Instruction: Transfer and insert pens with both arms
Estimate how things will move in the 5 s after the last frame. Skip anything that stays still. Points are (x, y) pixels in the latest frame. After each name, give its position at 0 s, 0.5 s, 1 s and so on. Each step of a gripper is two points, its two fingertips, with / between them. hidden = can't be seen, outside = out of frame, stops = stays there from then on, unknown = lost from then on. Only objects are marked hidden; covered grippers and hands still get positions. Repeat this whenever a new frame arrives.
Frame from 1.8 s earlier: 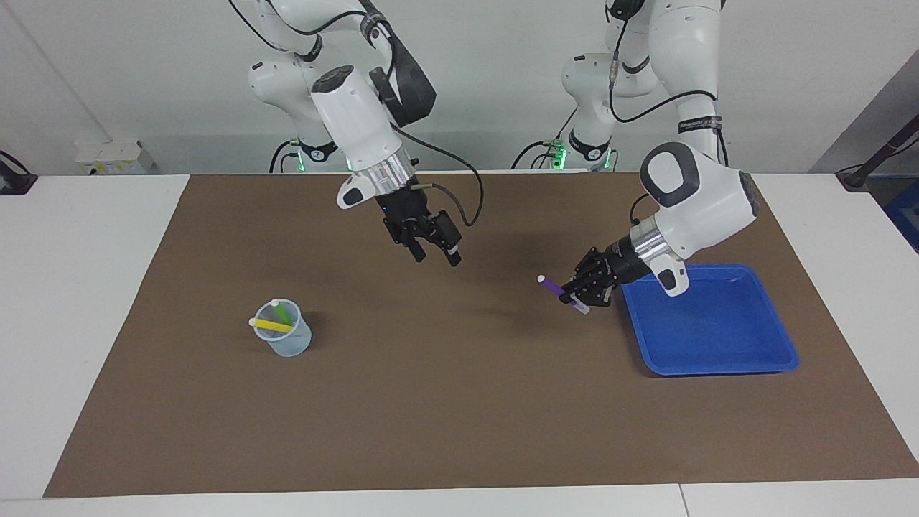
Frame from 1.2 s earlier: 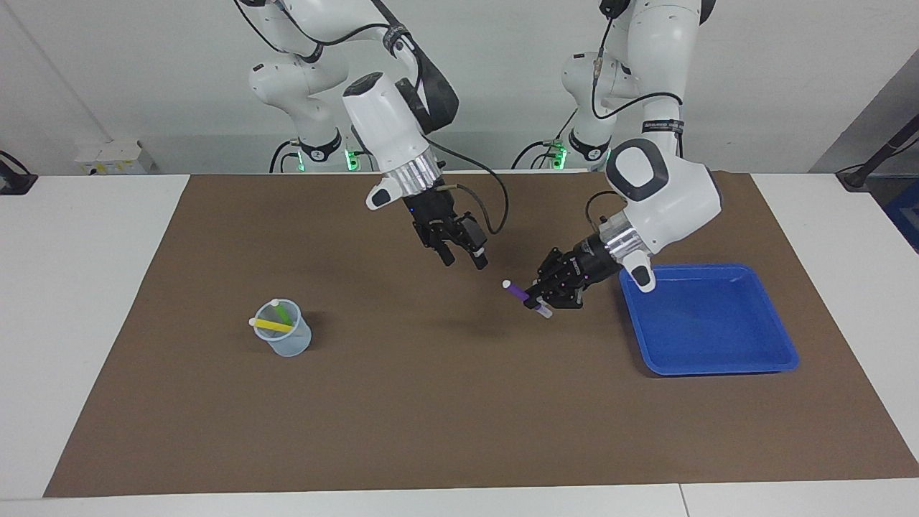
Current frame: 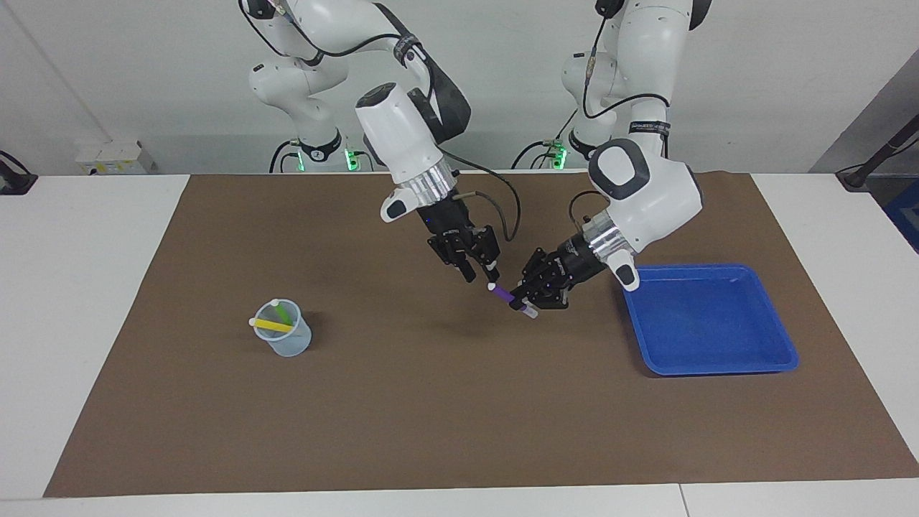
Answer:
purple pen: (513, 300) (513, 300) (513, 300) (513, 300) (512, 301) (487, 300) (420, 296) (353, 293) (305, 290) (275, 291) (259, 296)
robot's left gripper: (515, 308)/(513, 301) (515, 308)/(513, 301) (515, 308)/(513, 301) (515, 308)/(513, 302) (516, 308)/(513, 302) (530, 320)/(520, 289) (580, 323)/(583, 291) (623, 318)/(642, 294) (681, 274)/(717, 267) (712, 174)/(762, 178) (691, 176)/(740, 181)
robot's right gripper: (473, 280)/(495, 280) (479, 286)/(500, 285) (484, 294)/(502, 292) (493, 292)/(501, 291) (494, 292)/(501, 291) (482, 295)/(490, 294) (404, 292)/(413, 290) (336, 294)/(345, 291) (301, 288)/(311, 285) (246, 288)/(256, 284) (247, 292)/(257, 288)

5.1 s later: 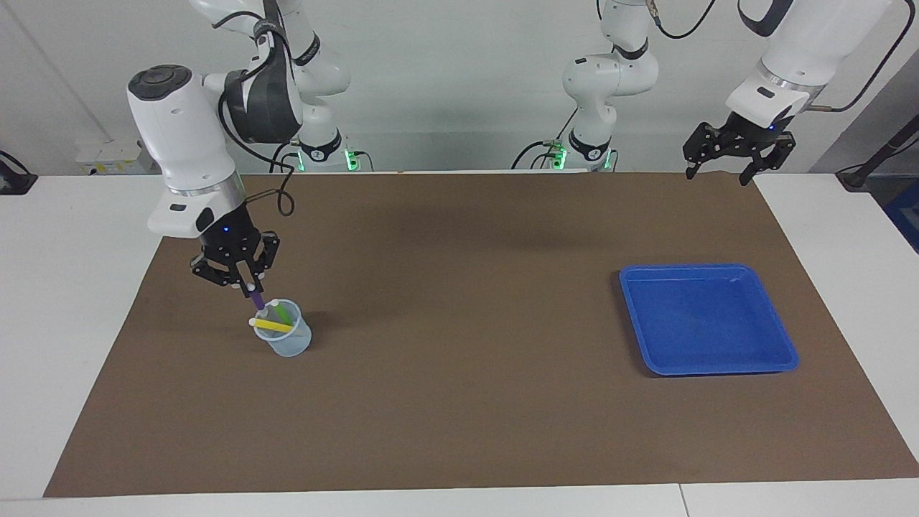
purple pen: (256, 297) (265, 306) (270, 308) (281, 318) (284, 326) stops
robot's right gripper: (249, 294)/(258, 290) (257, 301)/(266, 297) (260, 298)/(269, 294) (248, 300)/(277, 288) (234, 300)/(283, 280) (222, 296)/(272, 277) (208, 270)/(259, 252) (206, 228)/(257, 215) (214, 185)/(264, 182) (210, 168)/(261, 167) (208, 164)/(260, 164)

